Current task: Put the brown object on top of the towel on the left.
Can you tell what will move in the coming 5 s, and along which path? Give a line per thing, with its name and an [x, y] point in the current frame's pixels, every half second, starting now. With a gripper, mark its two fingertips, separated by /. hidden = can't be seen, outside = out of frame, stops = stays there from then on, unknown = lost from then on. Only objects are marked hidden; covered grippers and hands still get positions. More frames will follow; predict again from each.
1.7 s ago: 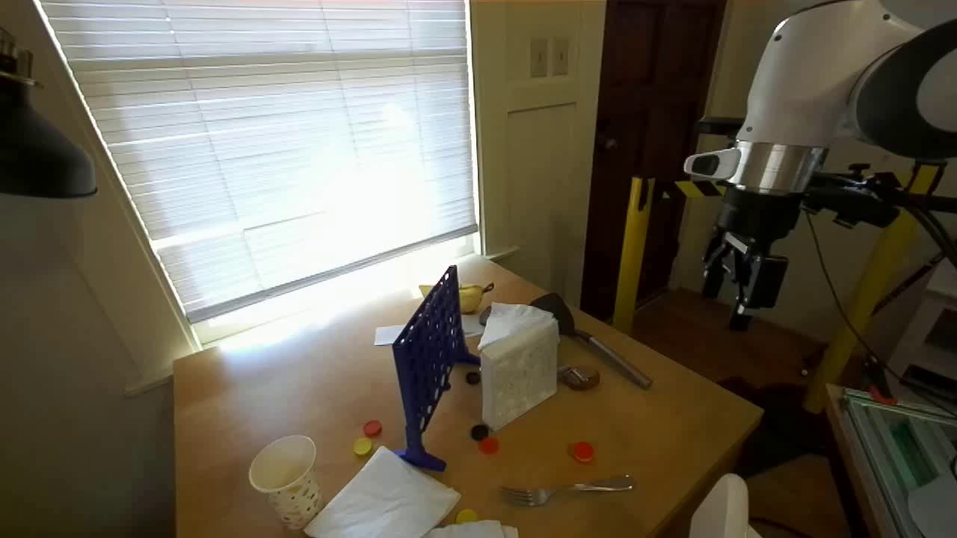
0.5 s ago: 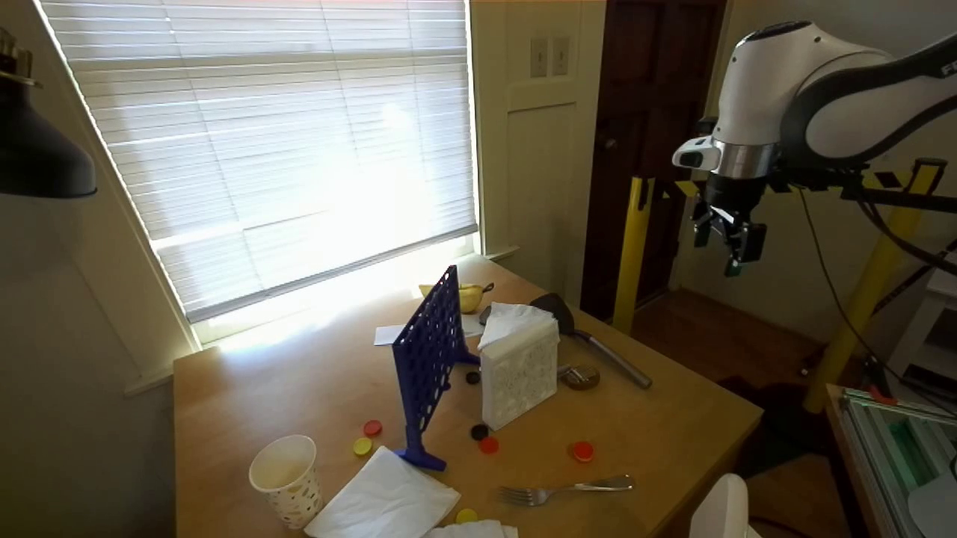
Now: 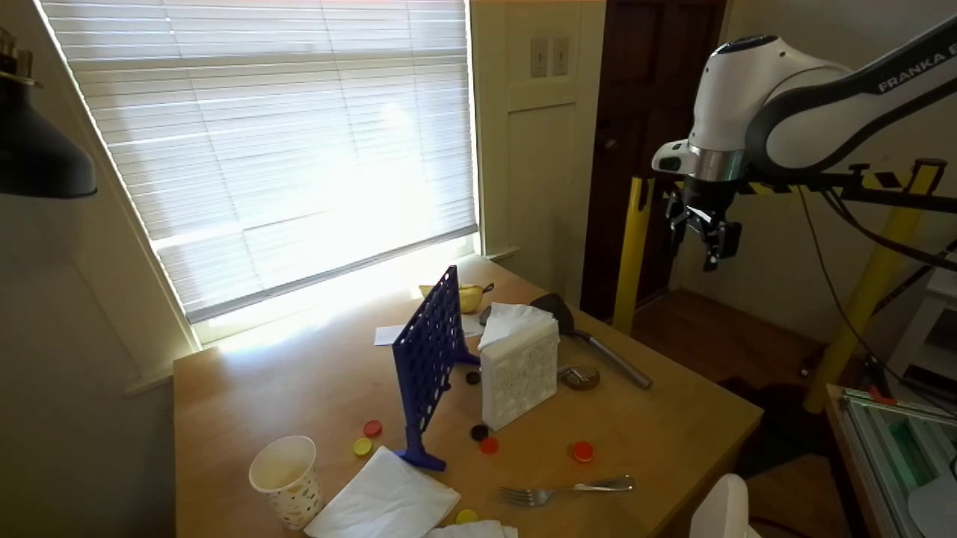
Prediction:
gripper: [678, 242]/[707, 268] [678, 242]/[707, 268] [655, 253]/[681, 281] [615, 302]/[635, 333] [603, 317]/[622, 348] [594, 335]/[613, 365] [583, 350]/[605, 379] [571, 357]/[591, 386] [568, 367]/[584, 389] [579, 375]/[593, 391] [572, 367]/[589, 382]

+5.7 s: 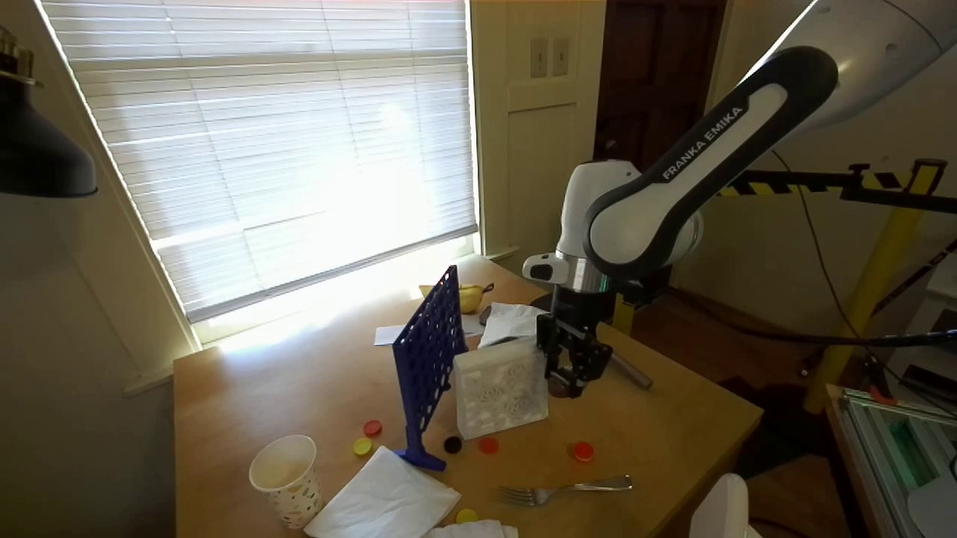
round brown object: [564, 384] [584, 373] [562, 367] [519, 365] [510, 393] [503, 393] hidden hidden hidden hidden hidden
gripper: [552, 378]/[574, 394] [576, 376]/[598, 390] [564, 340]/[588, 354] [503, 353]/[531, 374] [493, 387]/[521, 410] [488, 385]/[514, 409] [466, 416]/[481, 447] [425, 488]/[437, 529] outside outside [420, 523]/outside

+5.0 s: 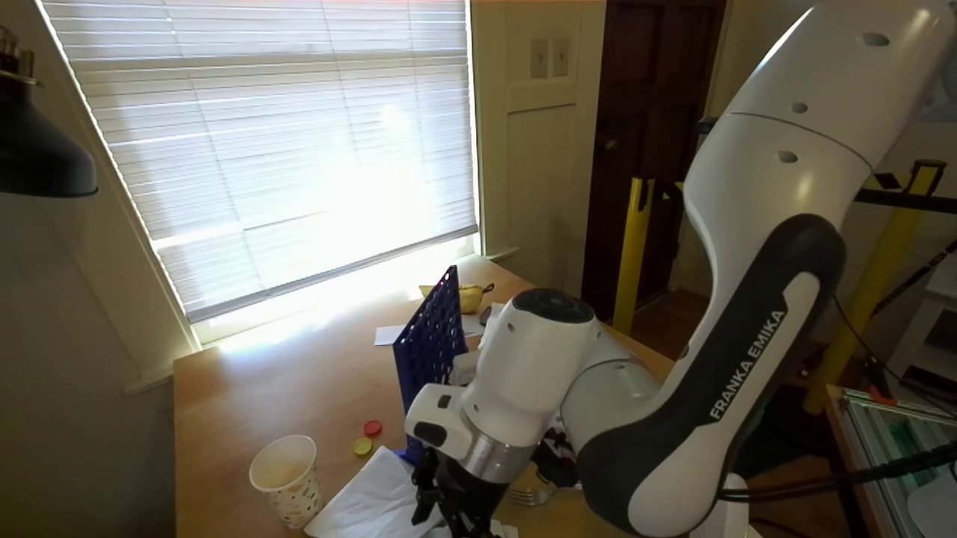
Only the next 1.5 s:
gripper: [420, 523]/outside [411, 432]/[429, 493] [511, 383]/[531, 417] [521, 383]/[541, 417]

